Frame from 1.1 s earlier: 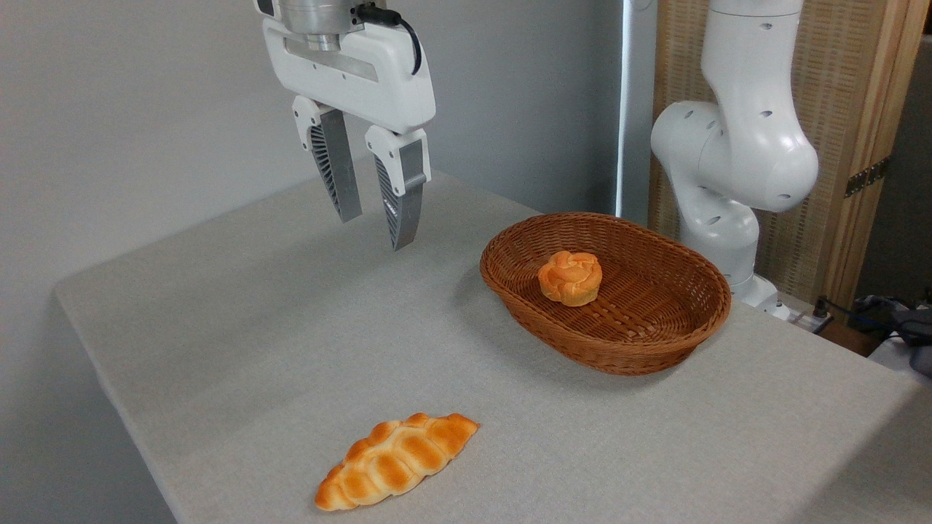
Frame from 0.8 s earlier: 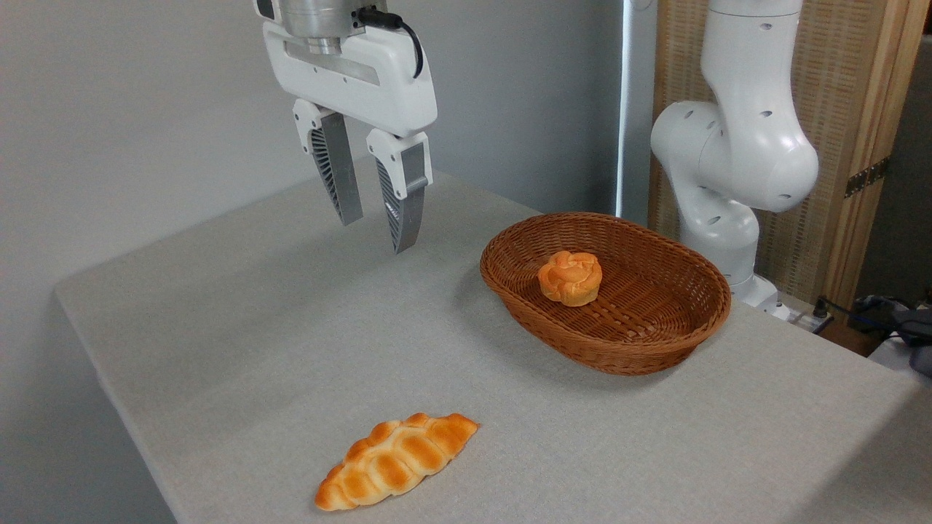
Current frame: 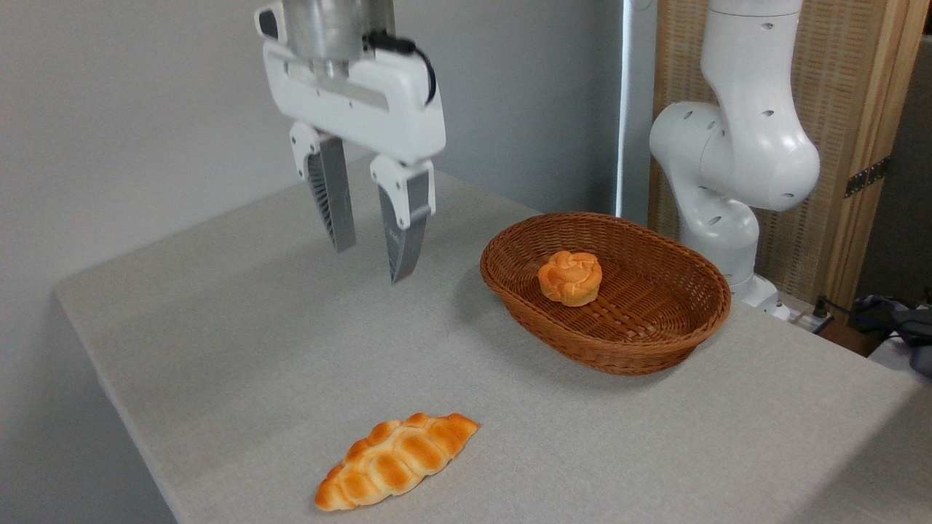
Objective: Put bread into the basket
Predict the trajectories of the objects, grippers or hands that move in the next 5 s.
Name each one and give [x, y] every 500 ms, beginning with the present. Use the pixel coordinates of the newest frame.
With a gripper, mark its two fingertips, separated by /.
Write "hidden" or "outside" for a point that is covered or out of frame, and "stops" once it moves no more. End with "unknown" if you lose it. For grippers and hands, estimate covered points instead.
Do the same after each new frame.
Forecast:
long golden croissant bread: [396, 460] [396, 460] [396, 460] [396, 460] [396, 460] [395, 460] [396, 452] [419, 388] [482, 265] [541, 268] [600, 270]
white two-finger gripper: [347, 247]/[400, 281] [393, 346]/[441, 381] [395, 399]/[440, 440] [377, 447]/[421, 489] [377, 456]/[422, 498] [380, 456]/[411, 488] [382, 447]/[411, 477] [404, 381]/[435, 410] [465, 259]/[498, 283] [524, 265]/[553, 286] [584, 271]/[609, 289]

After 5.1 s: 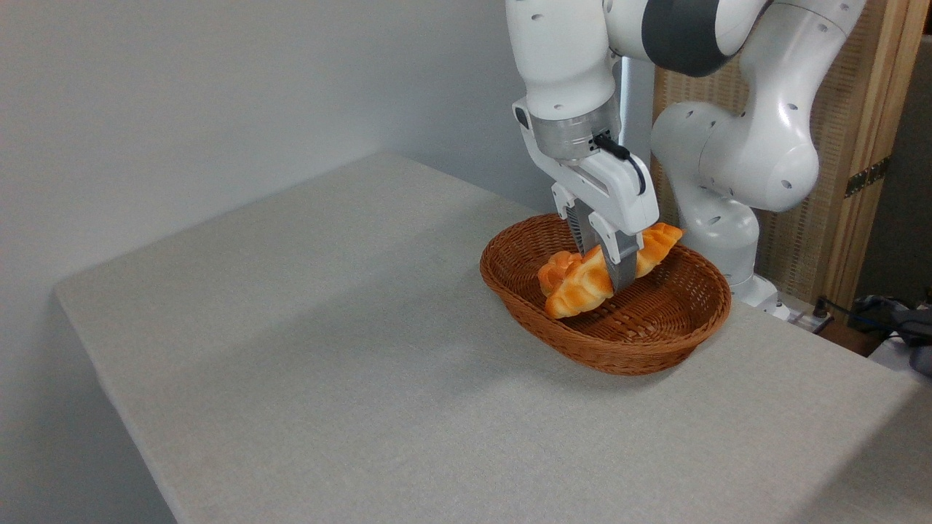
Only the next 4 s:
long golden croissant bread: [612, 271] [613, 273] [617, 290] [623, 313] stops
white two-finger gripper: [596, 272]/[620, 290] [591, 270]/[625, 295] [567, 251]/[605, 283] [534, 224]/[574, 262] [414, 196]/[453, 236] [371, 206]/[416, 241] [352, 215]/[403, 248] [345, 220]/[399, 253] [344, 220]/[395, 252]

